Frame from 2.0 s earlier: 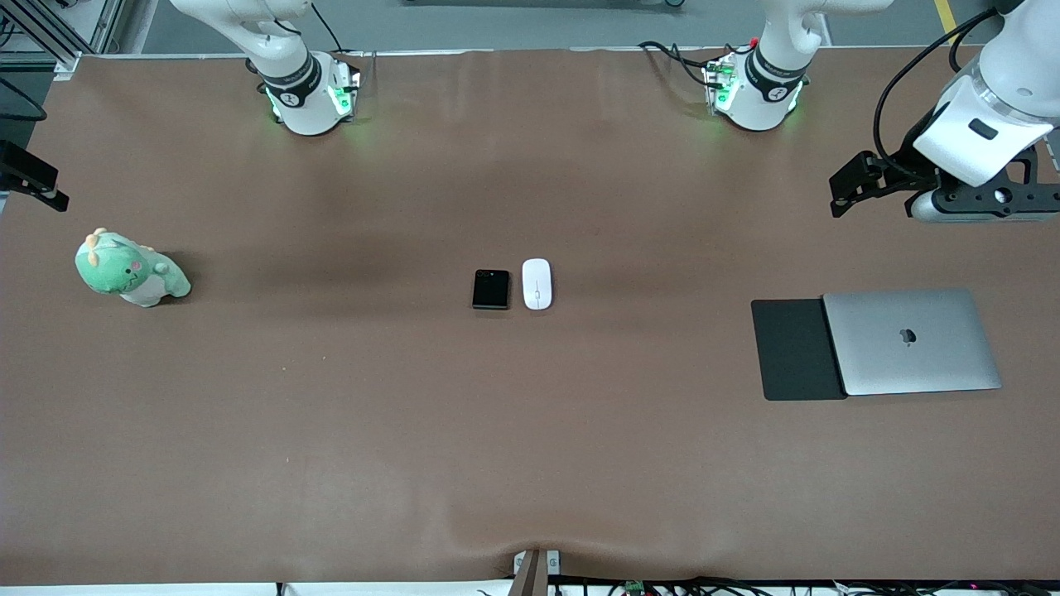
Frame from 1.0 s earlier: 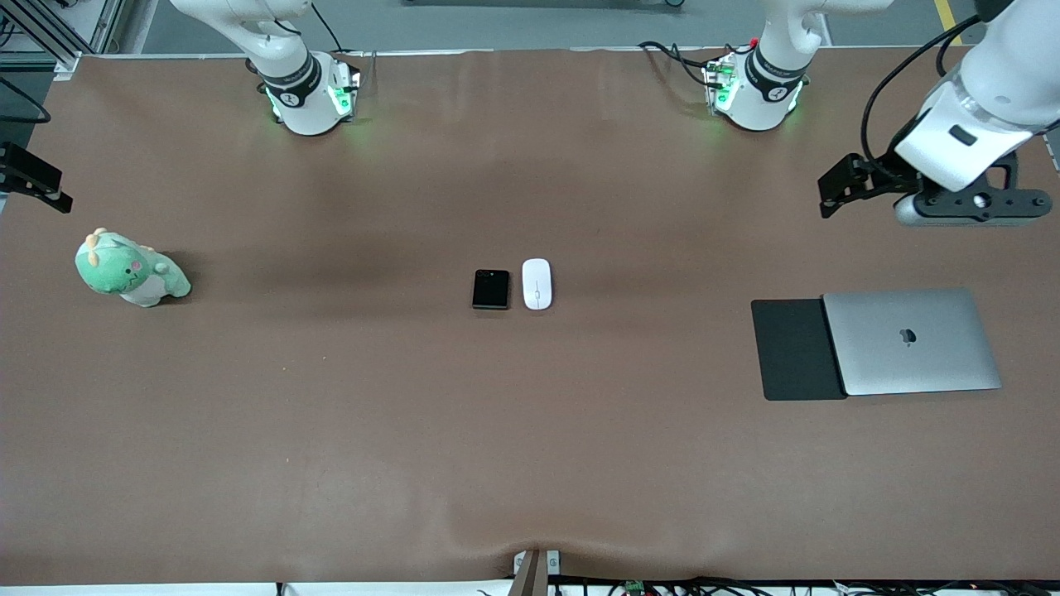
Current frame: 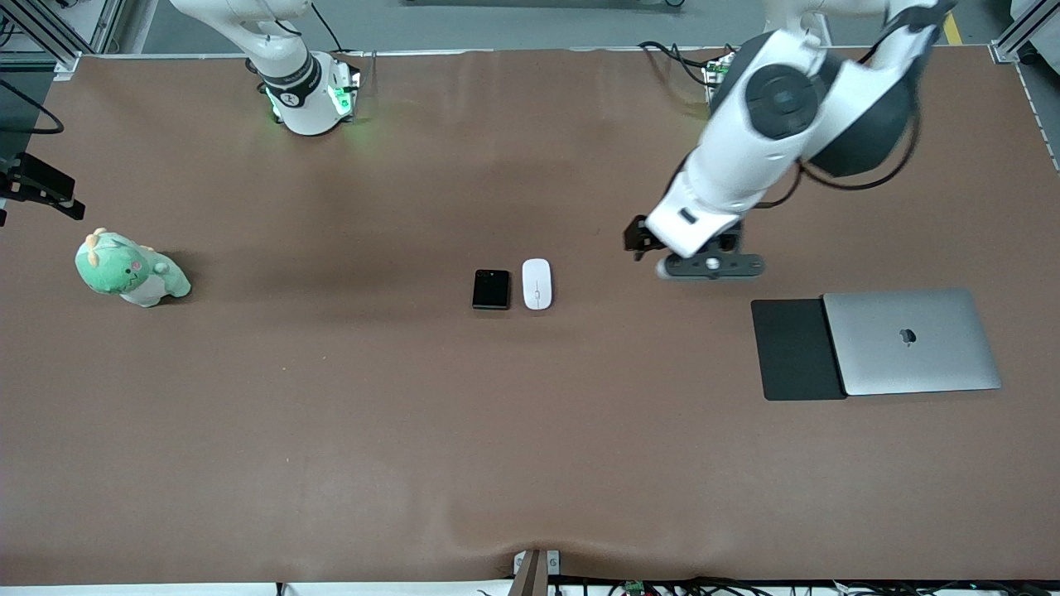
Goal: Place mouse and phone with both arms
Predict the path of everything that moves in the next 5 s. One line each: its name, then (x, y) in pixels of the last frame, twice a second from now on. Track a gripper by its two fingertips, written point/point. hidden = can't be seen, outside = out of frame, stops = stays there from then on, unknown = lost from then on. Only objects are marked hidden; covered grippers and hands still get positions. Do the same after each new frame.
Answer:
white computer mouse: (537, 283) hidden hidden hidden hidden hidden hidden hidden hidden (689, 311) (729, 312)
robot's left gripper: (637, 256)/(693, 255) (585, 253)/(637, 253) (554, 271)/(600, 269) (532, 284)/(575, 282) (521, 290)/(563, 287) (516, 294)/(558, 290) (520, 292)/(547, 288) (525, 293)/(551, 288) (577, 308)/(605, 304) (653, 322)/(682, 320) (721, 320)/(750, 321)
robot's right gripper: (7, 219)/(80, 213) (7, 220)/(80, 214) (7, 219)/(79, 214) (4, 219)/(77, 214) outside/(66, 212) outside/(61, 210) outside/(66, 212) outside/(71, 213) (136, 246)/(201, 237) (266, 294)/(322, 287) (399, 292)/(447, 282)

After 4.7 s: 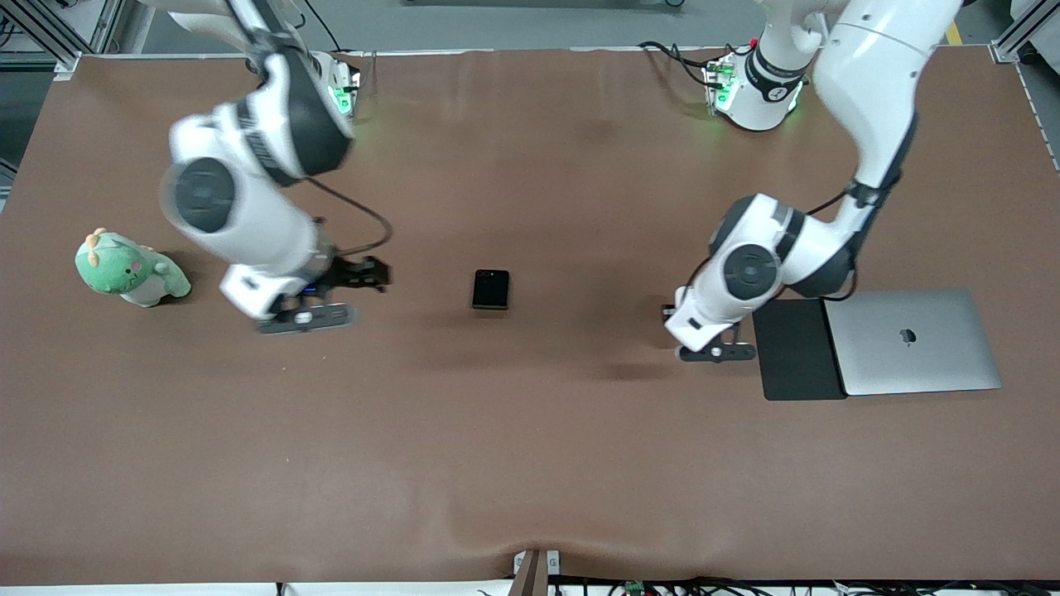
white computer mouse: (689, 311) (750, 312) (792, 318) (802, 331) (801, 338) stops
small black phone: (490, 288) (490, 288) (490, 288) (490, 288) (492, 289) (497, 291) (470, 305) (354, 312) (257, 313) (215, 308) (215, 300)
robot's left gripper: (676, 322)/(705, 321) (744, 320)/(773, 321) (778, 321)/(807, 323) (789, 339)/(817, 341) (786, 344)/(816, 348) (792, 353)/(837, 359) (782, 339)/(836, 345) (795, 280)/(856, 284) (826, 234)/(894, 240) (835, 225)/(904, 230) (836, 222)/(905, 227)
robot's right gripper: (327, 294)/(381, 286) (424, 292)/(470, 284) (461, 286)/(502, 281) (463, 286)/(504, 283) (477, 277)/(518, 275) (480, 279)/(518, 276) (457, 287)/(493, 286) (336, 290)/(377, 288) (242, 291)/(283, 290) (197, 286)/(235, 288) (198, 279)/(233, 280)

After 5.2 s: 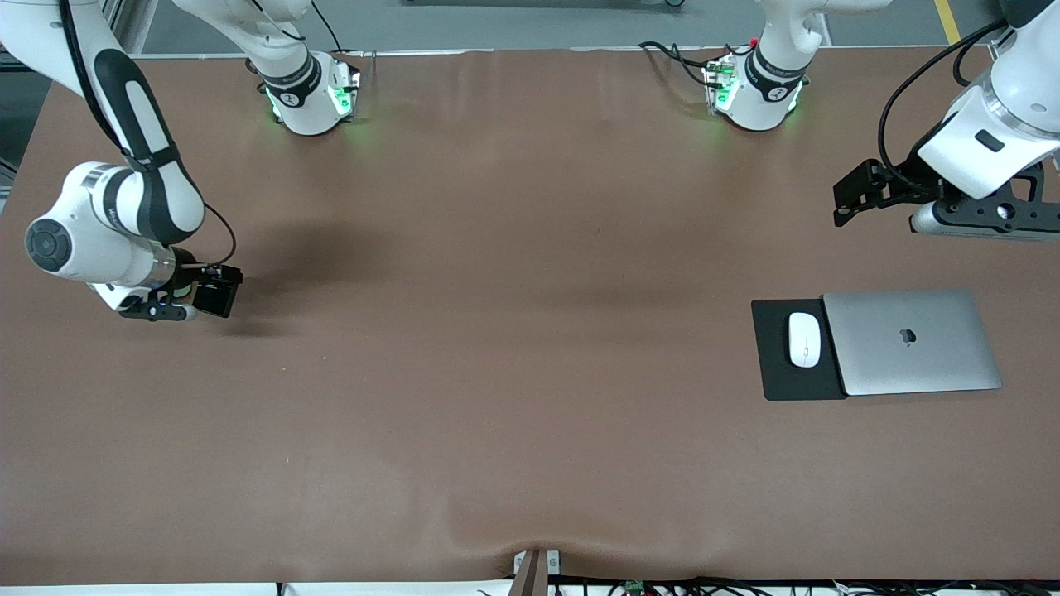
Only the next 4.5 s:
small black phone: (215, 296) (239, 295) stops
robot's right gripper: (203, 276)/(237, 278) (225, 278)/(258, 279) (230, 283)/(262, 278) (224, 283)/(263, 278) (198, 289)/(245, 287) (107, 272)/(166, 270) (46, 224)/(114, 222) (30, 223)/(101, 221) (39, 238)/(109, 236) (40, 237)/(110, 236)

